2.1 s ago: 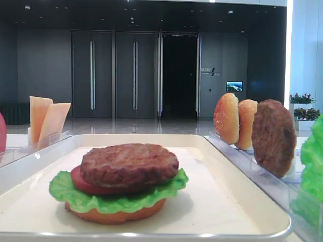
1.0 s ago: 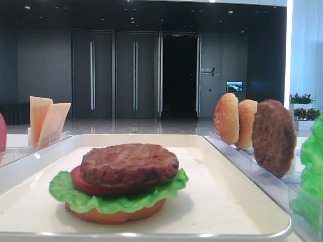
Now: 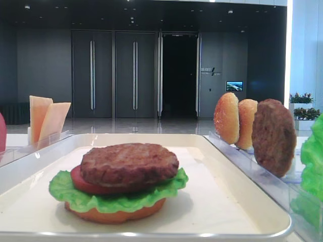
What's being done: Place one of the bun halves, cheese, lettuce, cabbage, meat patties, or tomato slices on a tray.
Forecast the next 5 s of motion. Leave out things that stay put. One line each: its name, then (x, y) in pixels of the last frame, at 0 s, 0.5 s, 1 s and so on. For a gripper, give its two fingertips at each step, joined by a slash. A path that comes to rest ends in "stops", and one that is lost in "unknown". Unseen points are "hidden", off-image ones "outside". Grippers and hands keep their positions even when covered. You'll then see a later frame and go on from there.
orange cheese slice: (53, 126) (53, 126) (53, 126) (53, 126) (53, 126) (53, 126) (53, 126) (53, 126) (52, 125) (86, 76) (119, 27)
black robot gripper: outside outside outside (0, 80)/(23, 77) (28, 78)/(70, 76) (40, 89)/(82, 89) (37, 104)/(80, 103) (40, 109)/(62, 112) (48, 109)/(55, 111) outside outside

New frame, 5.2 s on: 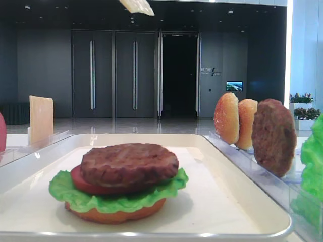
orange cheese slice: (135, 4) (109, 42) (128, 79) (128, 103) (128, 126) (129, 130) (123, 138) (122, 152) stops
black robot gripper: outside (87, 17)/(94, 14) (100, 51)/(111, 47) (99, 76)/(109, 72) (97, 100)/(107, 96) (98, 106)/(108, 102) (88, 123)/(106, 108) (48, 148)/(88, 115) (30, 92)/(68, 62) outside outside

